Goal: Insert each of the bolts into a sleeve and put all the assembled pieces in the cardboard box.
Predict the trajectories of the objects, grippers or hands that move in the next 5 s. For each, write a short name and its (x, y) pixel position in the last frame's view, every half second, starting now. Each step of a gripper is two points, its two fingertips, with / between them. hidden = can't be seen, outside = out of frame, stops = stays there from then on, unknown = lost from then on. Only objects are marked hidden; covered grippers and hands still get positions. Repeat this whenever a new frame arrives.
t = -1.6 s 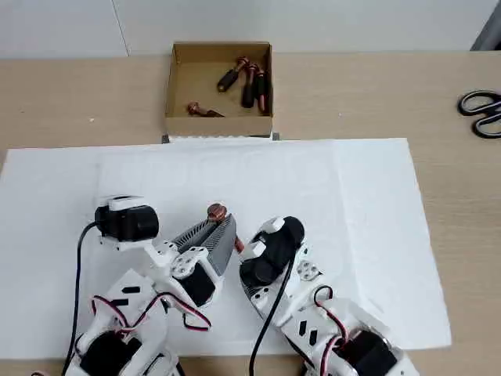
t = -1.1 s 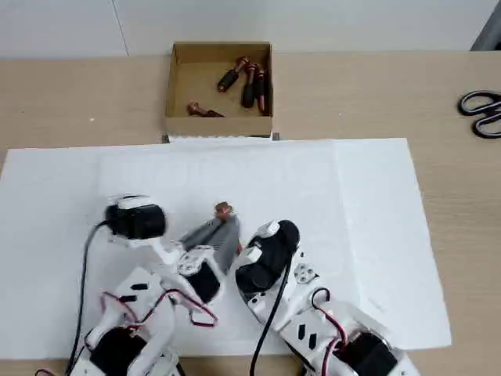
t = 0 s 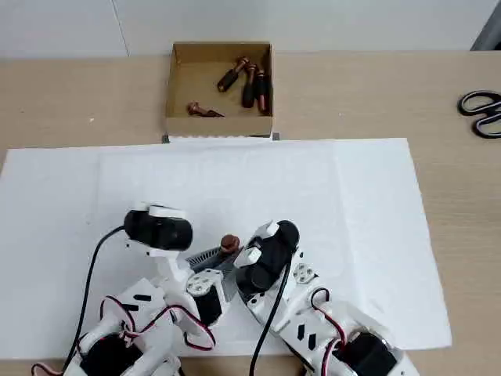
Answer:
copper bolt: (237, 255) hidden hidden hidden hidden (311, 206) (303, 171) (296, 136) hidden hidden hidden
black sleeve: hidden hidden hidden hidden hidden (310, 208) (303, 172) (295, 136) hidden hidden hidden
left gripper: (226, 248)/(241, 248) (216, 240)/(240, 245) (206, 233)/(239, 242) (181, 223)/(199, 226) (163, 222)/(172, 223) (154, 227)/(162, 230) (152, 228)/(160, 231) (151, 228)/(158, 231) (146, 227)/(153, 230) stops
right gripper: (239, 268)/(252, 258) (239, 268)/(252, 258) (239, 268)/(252, 258) (243, 264)/(256, 255) (263, 243)/(278, 236) (294, 211)/(311, 207) (292, 170)/(310, 166) (277, 124)/(295, 119) (248, 75)/(262, 70) (234, 76)/(248, 69) (228, 76)/(246, 68)

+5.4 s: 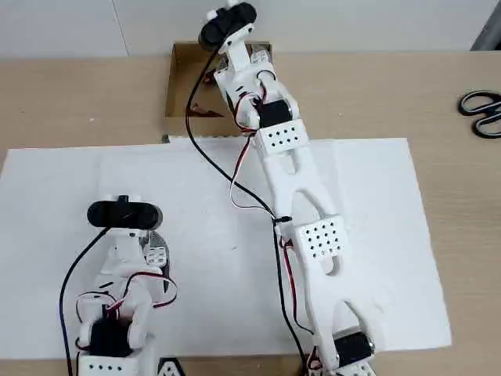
right gripper: (222, 71)/(251, 63) (227, 72)/(255, 63) (232, 67)/(261, 58) (240, 59)/(268, 50) (264, 76)/(289, 68) (306, 135)/(331, 130) (316, 184)/(335, 179) (318, 230)/(330, 226) (320, 247)/(330, 243) (328, 250)/(337, 247) (331, 251)/(341, 248)

